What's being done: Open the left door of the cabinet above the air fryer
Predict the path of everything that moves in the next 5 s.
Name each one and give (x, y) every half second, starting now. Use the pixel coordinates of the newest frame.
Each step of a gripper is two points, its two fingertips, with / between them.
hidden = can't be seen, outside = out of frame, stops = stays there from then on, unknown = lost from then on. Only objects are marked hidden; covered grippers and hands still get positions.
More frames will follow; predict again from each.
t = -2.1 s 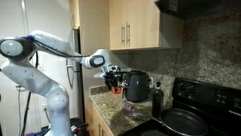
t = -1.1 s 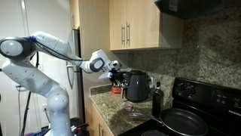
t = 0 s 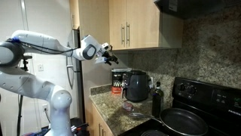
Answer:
gripper: (118, 63)/(111, 64) (117, 50)/(111, 51) (116, 46)/(110, 45) (118, 39)/(112, 38) (123, 35)/(117, 32) (125, 35)/(119, 33) (124, 37)/(118, 35) (124, 37)/(118, 35) (124, 38)/(122, 37) (122, 38)/(121, 37) (118, 37)/(117, 37)

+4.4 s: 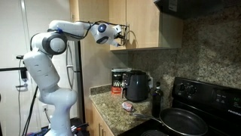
light wood cabinet door: (118, 24) (117, 24) (116, 24) (115, 24) (110, 24) (110, 24) (107, 24) (100, 24) stops
gripper: (123, 38)/(121, 37) (119, 38)/(117, 37) (119, 37)/(117, 37) (116, 37)/(114, 37) (109, 37)/(107, 37) (108, 37)/(106, 37) (103, 37)/(101, 36) (88, 38)/(86, 37) (83, 47)/(81, 46) (89, 53)/(83, 51) (96, 42)/(88, 43)

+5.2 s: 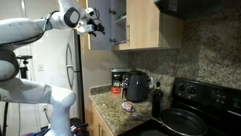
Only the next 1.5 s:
gripper: (104, 33)/(96, 36) (105, 38)/(97, 40) (106, 47)/(98, 48) (99, 45)/(92, 45)

